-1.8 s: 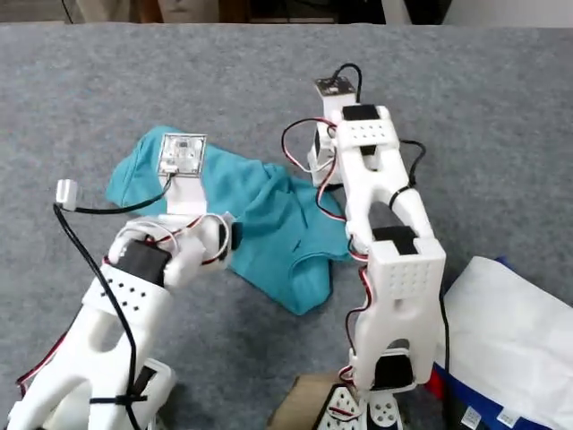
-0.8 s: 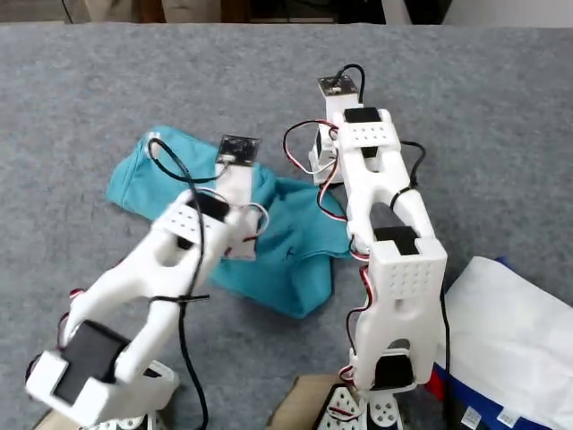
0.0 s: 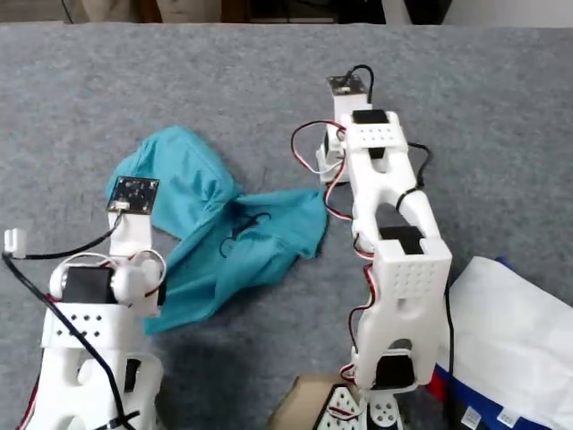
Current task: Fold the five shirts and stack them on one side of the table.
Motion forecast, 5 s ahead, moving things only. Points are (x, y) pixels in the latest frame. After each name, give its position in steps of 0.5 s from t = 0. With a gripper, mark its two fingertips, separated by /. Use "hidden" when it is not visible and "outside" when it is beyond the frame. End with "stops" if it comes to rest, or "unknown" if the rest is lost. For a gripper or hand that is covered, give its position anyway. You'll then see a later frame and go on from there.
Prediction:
teal printed T-shirt: (213, 228) (213, 228) (213, 228) (213, 228) (213, 228) (213, 228) (217, 224) (224, 216) (223, 214) (221, 209) (216, 203)
left gripper: (147, 304)/(155, 303) (147, 262)/(184, 254) (211, 229)/(240, 222) (199, 236)/(212, 235) (183, 229)/(195, 227) (178, 228)/(188, 226) (186, 226)/(199, 223) (215, 212)/(243, 205) (216, 204)/(237, 198) (187, 187)/(195, 183) (161, 183)/(167, 178)
right gripper: (336, 186)/(344, 185) (336, 186)/(344, 185) (329, 191)/(337, 190) (322, 185)/(331, 184) (282, 203)/(292, 199) (265, 207)/(274, 203) (275, 197)/(283, 193) (295, 187)/(303, 185) (295, 185)/(303, 183) (316, 170)/(325, 168) (380, 138)/(394, 139)

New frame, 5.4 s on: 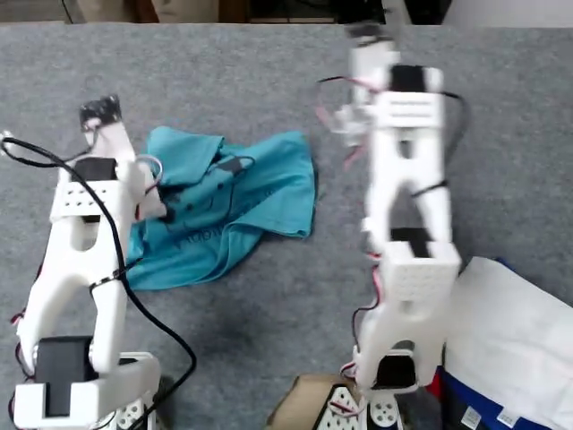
teal printed T-shirt: (215, 208) (200, 216) (189, 222) (189, 223) (195, 224) (210, 226) (218, 226) stops
left gripper: (159, 219)/(167, 214) (130, 237)/(139, 234) (106, 253)/(116, 249) (106, 253)/(116, 249) (116, 244)/(126, 241) (146, 220)/(156, 217) (159, 209)/(169, 206) (151, 214)/(161, 211) stops
right gripper: (353, 145)/(369, 145) (274, 153)/(290, 147) (215, 162)/(230, 151) (232, 176)/(244, 169) (260, 199)/(269, 193) (308, 236)/(317, 230) (328, 246)/(337, 238) (308, 215)/(316, 202) (288, 206)/(294, 187) (272, 209)/(277, 192) (267, 207)/(271, 196)

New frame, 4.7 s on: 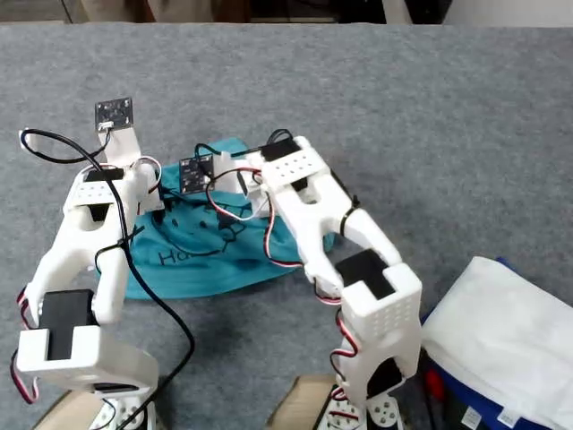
teal printed T-shirt: (218, 225) (218, 225) (218, 223) (228, 213) (236, 210) stops
left gripper: (151, 214)/(161, 211) (151, 214)/(161, 211) (151, 212)/(161, 210) (160, 192)/(173, 181) (157, 184)/(176, 167) (149, 196)/(170, 184) (145, 204)/(169, 194) (151, 213)/(174, 203) stops
right gripper: (267, 210)/(271, 194) (267, 206)/(270, 197) (263, 165)/(267, 157) (317, 118)/(323, 110) (379, 105)/(387, 95) (353, 140)/(361, 124) (320, 160)/(323, 140) (300, 172)/(300, 152) (292, 171)/(291, 150) (296, 158)/(295, 135) (297, 154)/(296, 131)

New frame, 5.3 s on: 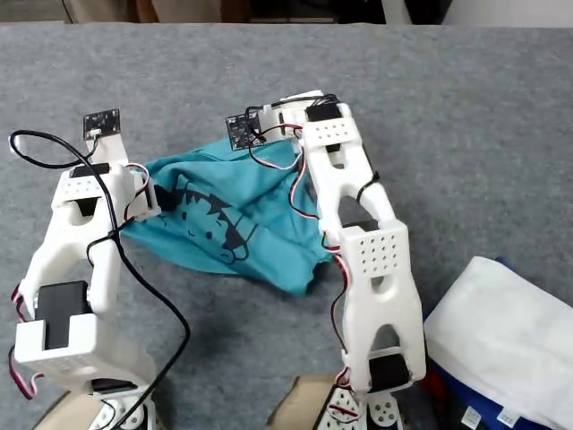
teal printed T-shirt: (236, 213) (236, 213) (236, 213) (236, 213) (236, 212) (237, 209) (241, 204) (254, 199) (268, 198) (266, 206) (265, 210)
left gripper: (152, 215)/(176, 205) (152, 215)/(176, 205) (152, 215)/(176, 205) (152, 215)/(176, 205) (152, 215)/(176, 205) (155, 211)/(178, 200) (174, 182)/(202, 166) (157, 157)/(192, 135) (116, 159)/(150, 137) (141, 157)/(169, 142) (162, 158)/(185, 145)
right gripper: (296, 153)/(295, 130) (293, 156)/(292, 136) (290, 150)/(290, 141) (282, 147)/(282, 139) (279, 138)/(280, 131) (281, 125)/(282, 118) (309, 103)/(311, 96) (361, 87)/(365, 80) (393, 106)/(398, 100) (378, 152)/(384, 146) (372, 170)/(379, 165)

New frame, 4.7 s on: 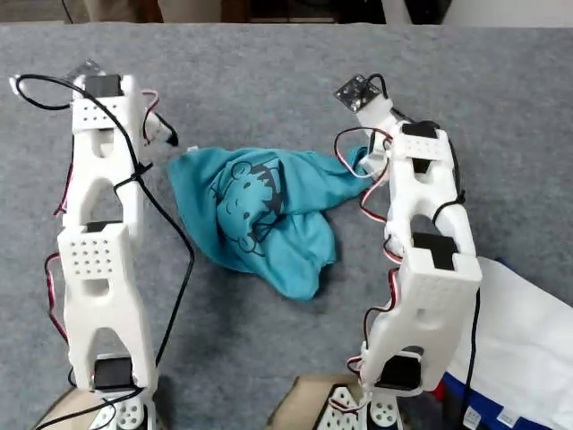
teal printed T-shirt: (265, 210) (265, 210) (263, 211) (261, 211) (263, 210) (272, 209) (278, 211) (274, 212) (270, 213) stops
left gripper: (150, 156)/(176, 143) (170, 159)/(191, 147) (180, 168)/(189, 164) (167, 153)/(180, 146) (190, 181)/(212, 177) (208, 245)/(230, 245) (186, 252)/(218, 257) (163, 243)/(193, 247) (126, 236)/(158, 238) (87, 227)/(117, 227) (130, 245)/(158, 250)
right gripper: (372, 170)/(379, 165) (372, 170)/(379, 165) (372, 170)/(379, 165) (373, 170)/(379, 165) (377, 168)/(383, 163) (390, 161)/(398, 156) (403, 151)/(413, 144) (353, 191)/(365, 182) (314, 219)/(328, 211) (320, 228)/(333, 222) (327, 228)/(339, 223)

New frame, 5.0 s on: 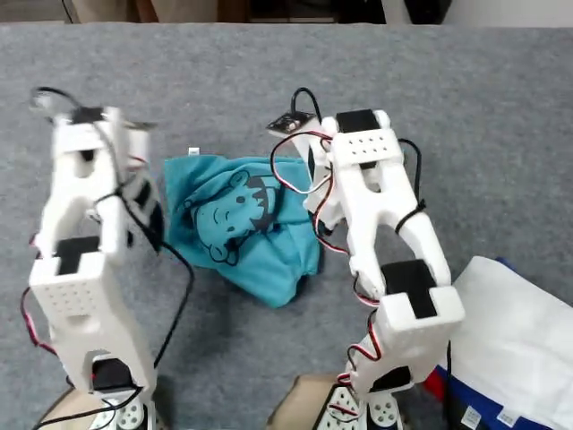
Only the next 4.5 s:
teal printed T-shirt: (269, 215) (279, 212) (280, 200) (276, 199) (277, 202) (281, 208) (286, 214) stops
left gripper: (130, 245)/(158, 250) (178, 267)/(209, 273) (194, 252)/(209, 255) (152, 247)/(163, 248) (124, 254)/(134, 253) (104, 269)/(116, 265) (85, 284)/(98, 278) (105, 247)/(125, 234) (153, 199)/(175, 187) (151, 159)/(173, 142)
right gripper: (327, 228)/(339, 223) (303, 255)/(316, 249) (302, 250)/(312, 245) (332, 244)/(343, 239) (360, 234)/(372, 229) (386, 221)/(399, 214) (412, 208)/(426, 199) (409, 185)/(424, 177) (388, 150)/(406, 145) (380, 137)/(399, 133)

